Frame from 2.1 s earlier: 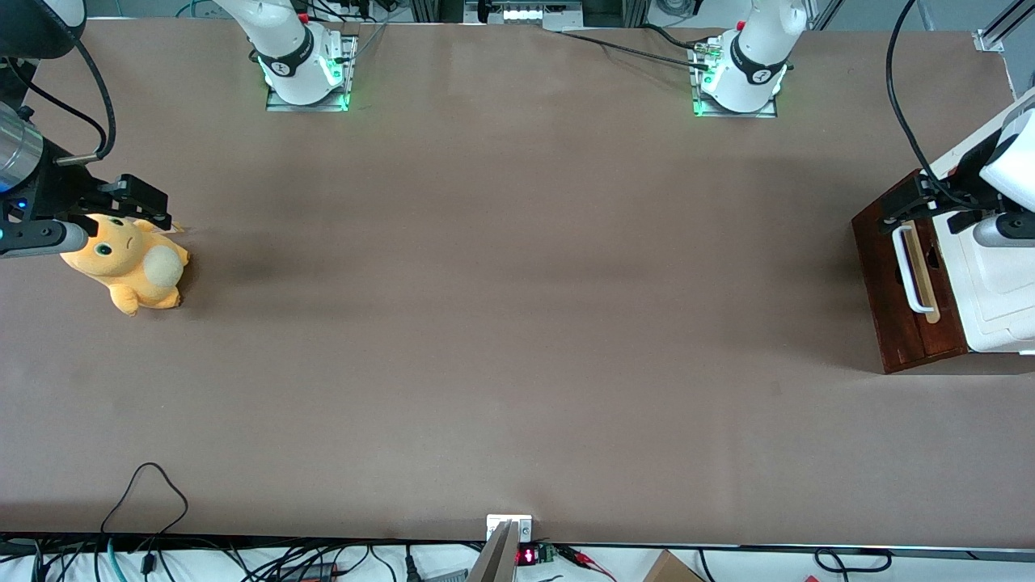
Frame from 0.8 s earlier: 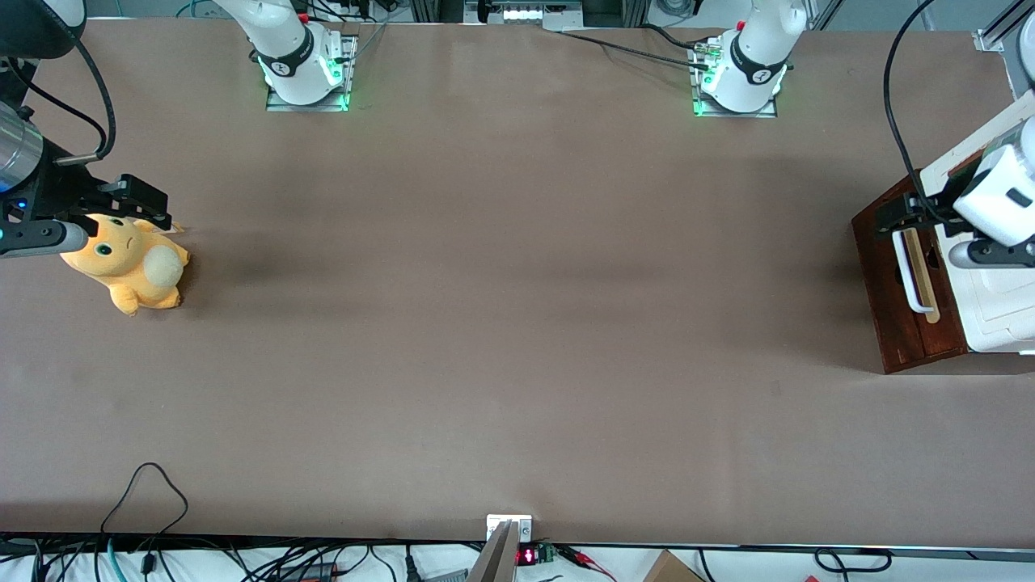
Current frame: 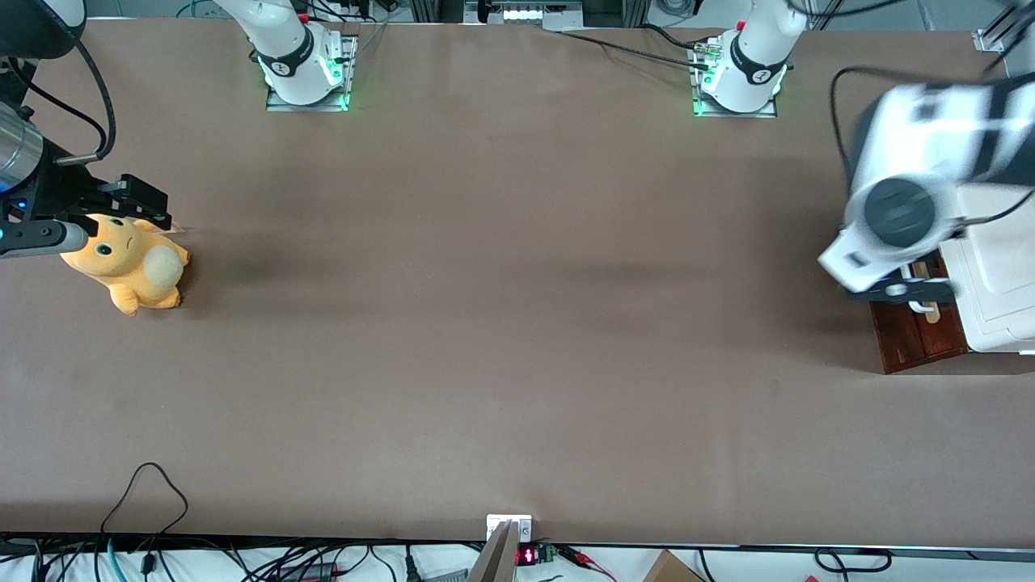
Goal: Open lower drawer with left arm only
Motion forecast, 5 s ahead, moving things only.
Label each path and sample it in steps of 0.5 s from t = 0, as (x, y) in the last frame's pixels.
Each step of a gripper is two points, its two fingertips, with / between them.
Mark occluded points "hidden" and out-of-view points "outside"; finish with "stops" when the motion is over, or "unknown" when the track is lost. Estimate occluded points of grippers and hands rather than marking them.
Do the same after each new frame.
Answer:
gripper: (863, 237)/(931, 234) (849, 248)/(906, 247) (864, 247)/(910, 241) (864, 253)/(903, 248) (867, 257)/(901, 254) (867, 260)/(901, 256) (868, 263)/(904, 260) (874, 263)/(909, 260) (881, 263)/(917, 260) (886, 263)/(922, 259) (894, 261)/(925, 258)

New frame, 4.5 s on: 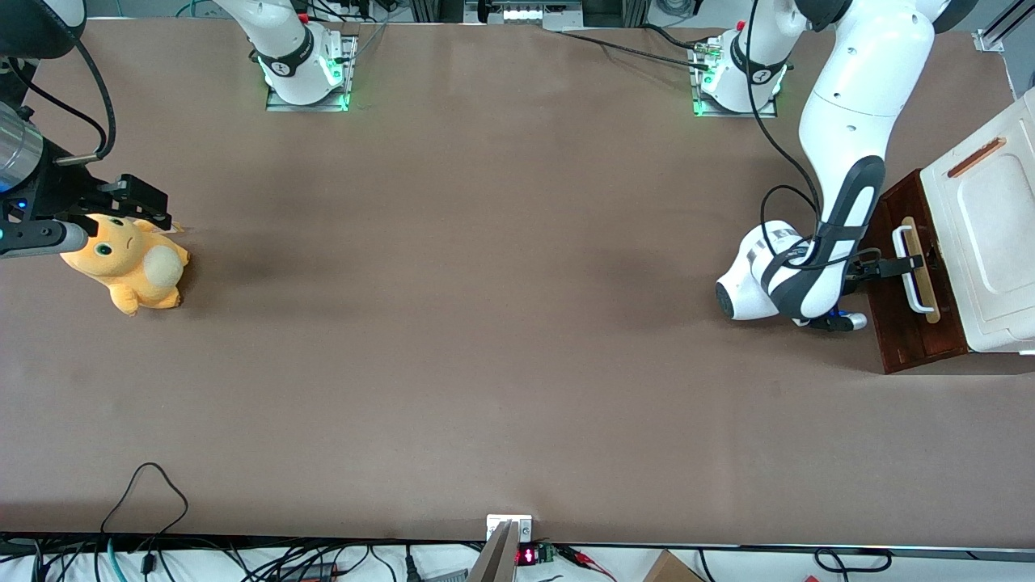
gripper: (887, 263)/(922, 259) (894, 261)/(925, 258) (898, 260)/(924, 258) (901, 259)/(925, 257) (905, 258)/(927, 256) (902, 259)/(923, 257) (902, 259)/(922, 257) (904, 257)/(922, 256) stops

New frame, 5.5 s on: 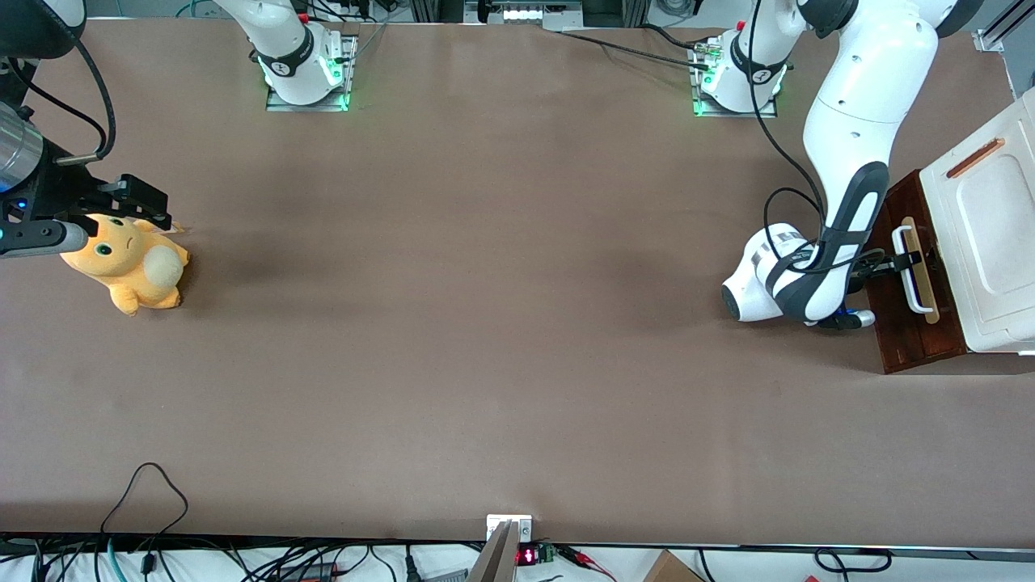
dark wooden drawer with white handle: (967, 268) (965, 268) (962, 268) (956, 268) (953, 268) (946, 268) (940, 268) (934, 268) (929, 268) (925, 268) (920, 268)
gripper: (912, 256)/(921, 255) (911, 257)/(920, 255) (909, 258)/(918, 256) (903, 259)/(911, 258) (901, 260)/(909, 258) (894, 260)/(902, 259) (888, 260)/(896, 259) (882, 260)/(890, 259) (877, 259)/(885, 258) (873, 258)/(880, 257) (867, 258)/(875, 257)

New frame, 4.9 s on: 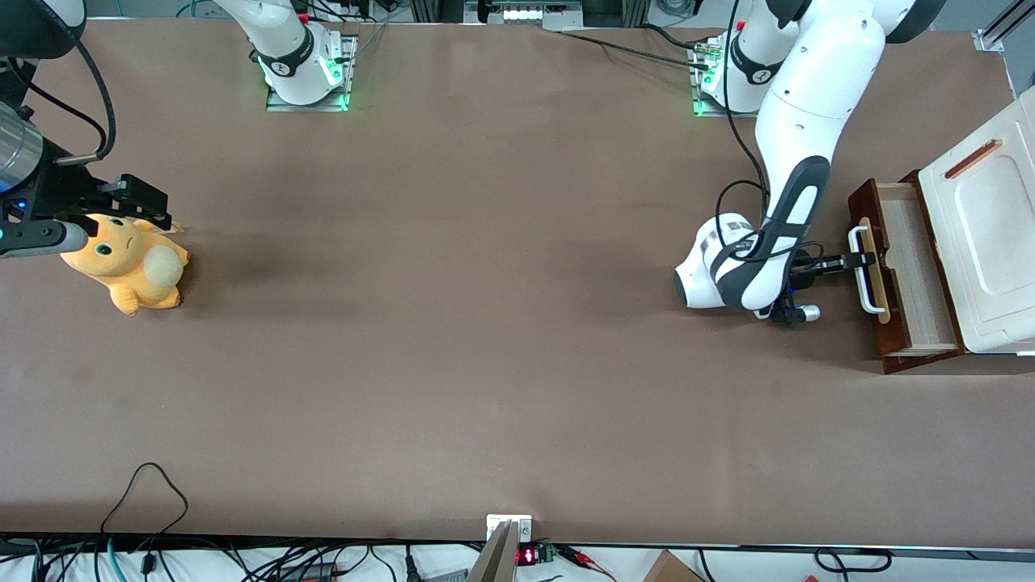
gripper: (868, 258)/(875, 257) (864, 257)/(870, 256) (861, 257)/(867, 256) (858, 257)/(863, 256) (855, 257)/(861, 256) (853, 257)/(859, 256) (850, 257)/(856, 255) (832, 248)/(843, 246) (804, 248)/(832, 242) (806, 245)/(837, 241) (821, 250)/(866, 247)

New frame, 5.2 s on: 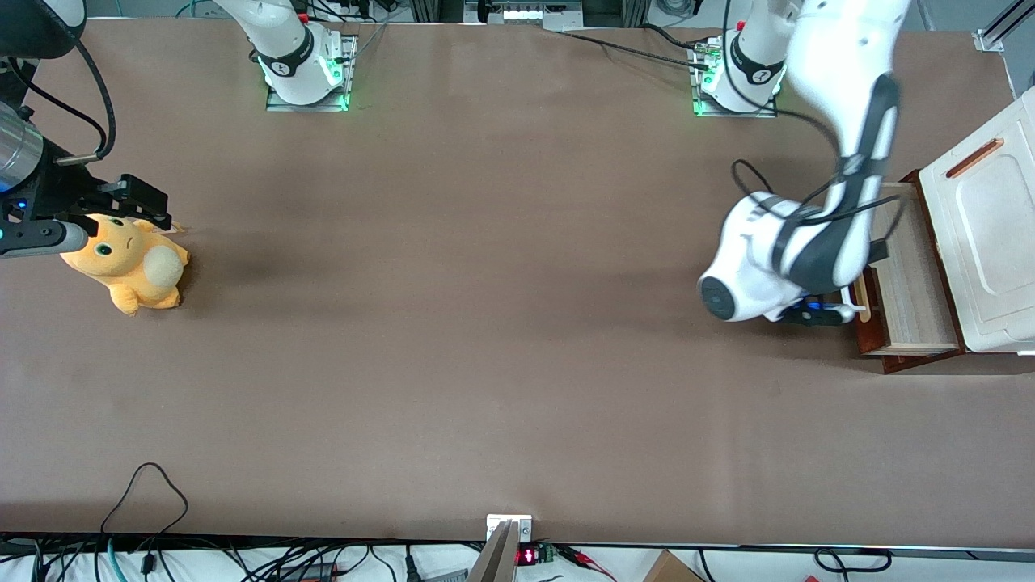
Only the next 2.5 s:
gripper: (832, 247)/(882, 244) (867, 239)/(933, 233) (871, 239)/(936, 229) (872, 236)/(938, 237) (869, 244)/(933, 250) (849, 221)/(910, 228)

